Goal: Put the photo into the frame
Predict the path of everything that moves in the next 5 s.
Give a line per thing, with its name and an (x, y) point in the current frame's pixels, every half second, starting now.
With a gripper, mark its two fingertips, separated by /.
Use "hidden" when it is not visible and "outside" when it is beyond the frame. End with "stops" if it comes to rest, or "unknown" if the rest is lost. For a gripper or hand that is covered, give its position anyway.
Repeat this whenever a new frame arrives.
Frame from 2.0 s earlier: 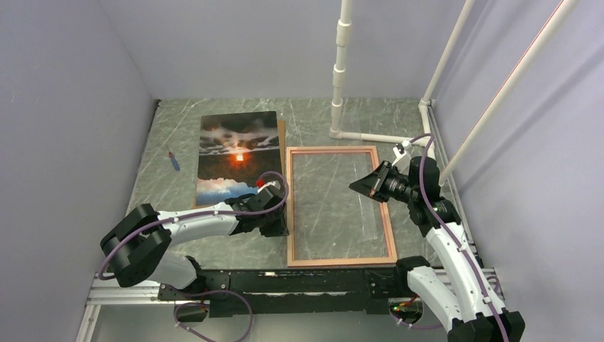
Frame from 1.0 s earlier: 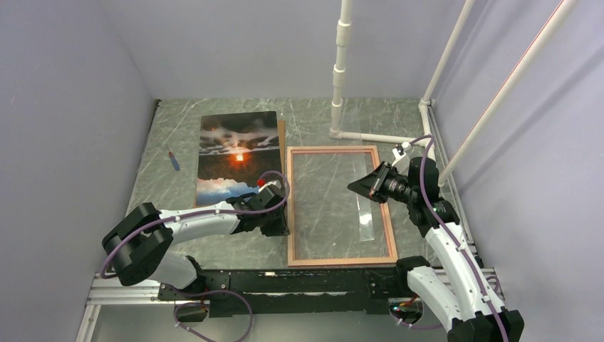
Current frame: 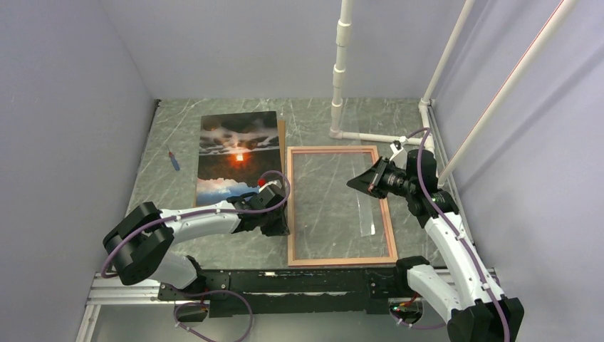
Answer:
clear glazing sheet: (327, 193) (328, 194) (328, 194) (329, 195) (330, 196) (330, 197) (331, 197) (333, 198) (335, 200) stops
robot's right gripper: (348, 182)/(349, 182) (351, 185)/(351, 185) (350, 184)/(350, 184) (351, 186)/(352, 186) (354, 186)/(355, 186) (353, 189)/(356, 190) (347, 191)/(363, 196) (348, 193)/(370, 199) (356, 197)/(380, 205) stops

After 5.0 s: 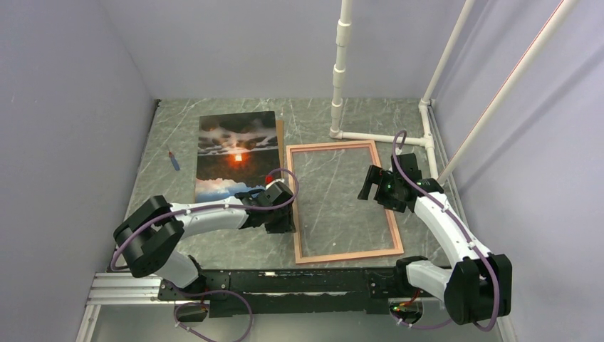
sunset photo: (238, 157) (238, 157) (238, 157) (238, 157) (238, 157) (238, 157) (238, 157) (238, 157) (238, 157) (239, 158) (256, 176)
robot's left gripper: (284, 231)/(294, 230) (282, 231)/(297, 229) (289, 225)/(299, 225) (295, 223)/(300, 223) (286, 219)/(305, 221) (265, 198)/(281, 194) (211, 194)/(233, 186) (203, 198)/(226, 191) (204, 197)/(226, 190) (205, 202)/(227, 194) (208, 206)/(229, 198)
robot's right gripper: (360, 196)/(384, 206) (358, 197)/(382, 206) (356, 197)/(379, 206) (355, 198)/(378, 207) (350, 198)/(372, 206) (321, 194)/(343, 200) (276, 180)/(297, 182) (271, 189)/(287, 189) (279, 195)/(281, 195) (281, 194)/(281, 194) (302, 204)/(302, 204)

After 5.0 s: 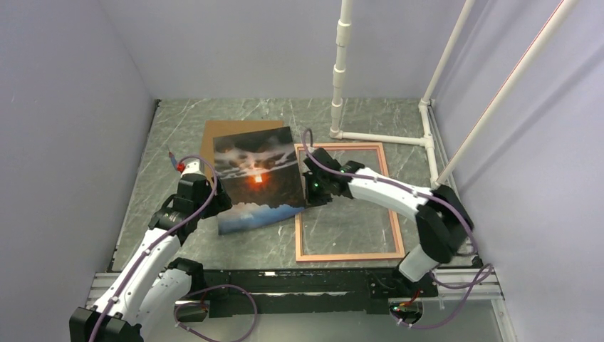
sunset photo: (258, 178) (268, 193) (268, 193) (268, 193) (267, 192) (323, 167) (371, 164) (371, 188) (350, 201) (333, 206) (329, 207)
robot's left gripper: (208, 206)/(229, 199) (209, 210)/(230, 203) (214, 218)/(234, 210) (217, 219)/(236, 211) (217, 219)/(236, 211) (220, 218)/(239, 210) (228, 218)/(247, 212) (231, 219)/(250, 212) (241, 215)/(259, 208) (246, 212)/(263, 205) (258, 218)/(272, 212)
robot's right gripper: (305, 205)/(305, 205) (306, 221)/(326, 218) (311, 197)/(326, 200) (304, 202)/(312, 204) (304, 204)/(304, 204) (336, 173)/(336, 173) (394, 156)/(394, 156) (368, 174)/(369, 174) (323, 192)/(324, 192) (286, 207)/(308, 200) (305, 198)/(330, 197)

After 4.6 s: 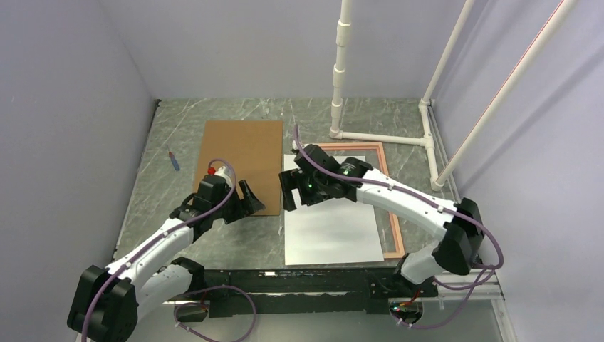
sunset photo: (329, 207) (329, 207) (330, 207) (331, 204) (334, 198) (342, 198) (347, 198) (347, 198) (345, 199) (348, 198) (351, 198)
robot's left gripper: (246, 214)/(264, 206) (264, 220)/(276, 214) (287, 225)/(292, 222) (291, 219)/(291, 219) (293, 211)/(293, 211) (305, 207)/(305, 207) (313, 210)/(313, 210) (311, 214)/(311, 214) (307, 213)/(307, 213) (313, 213)/(313, 213) (318, 214)/(318, 214)
robot's right gripper: (285, 206)/(311, 199) (312, 197)/(336, 198) (316, 193)/(338, 196) (316, 193)/(338, 196) (320, 190)/(342, 193) (322, 191)/(345, 194) stops

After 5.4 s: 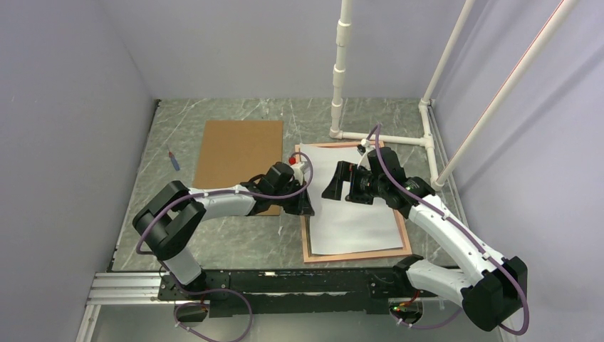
sunset photo: (349, 198) (346, 198) (351, 198) (351, 197) (348, 196) (353, 198) (357, 197) (358, 195) (356, 189) (355, 186) (356, 193)
robot's left gripper: (314, 213)/(314, 213) (310, 213)/(310, 213) (317, 212)/(317, 212) (314, 207)/(314, 207) (313, 205)/(313, 205) (323, 206)/(323, 206) (324, 205)/(324, 205) (327, 204)/(327, 204) (317, 198)/(317, 198) (322, 195)/(322, 195) (321, 201)/(321, 201)
robot's right gripper: (323, 194)/(346, 198) (323, 195)/(345, 198) (323, 195)/(345, 198) (324, 195)/(346, 198) (328, 193)/(351, 197) (329, 191)/(352, 195) (330, 191)/(353, 195) (330, 191)/(353, 195) (332, 191)/(355, 195) stops

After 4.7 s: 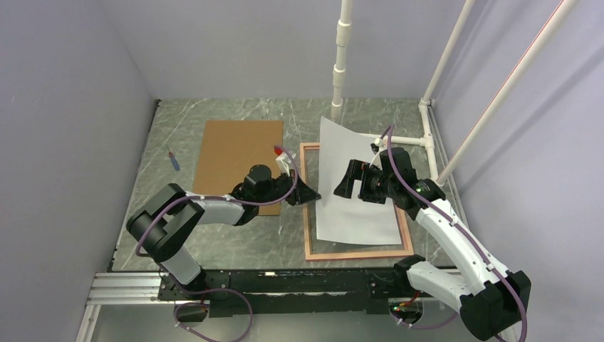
robot's left gripper: (320, 196)/(320, 196) (321, 205)/(321, 205) (317, 207)/(323, 208) (303, 196)/(321, 202) (288, 192)/(311, 198) (256, 196)/(277, 195) (197, 193)/(218, 181) (175, 211)/(194, 194) (187, 201)/(203, 185) (195, 197)/(211, 183) (203, 206)/(221, 195)
robot's right gripper: (336, 191)/(359, 195) (336, 191)/(359, 195) (336, 191)/(359, 195) (336, 190)/(359, 195) (335, 192)/(358, 196) (331, 194)/(354, 199) (308, 187)/(330, 191) (269, 191)/(291, 192) (265, 192)/(287, 195) (260, 190)/(281, 195) (268, 191)/(290, 196)

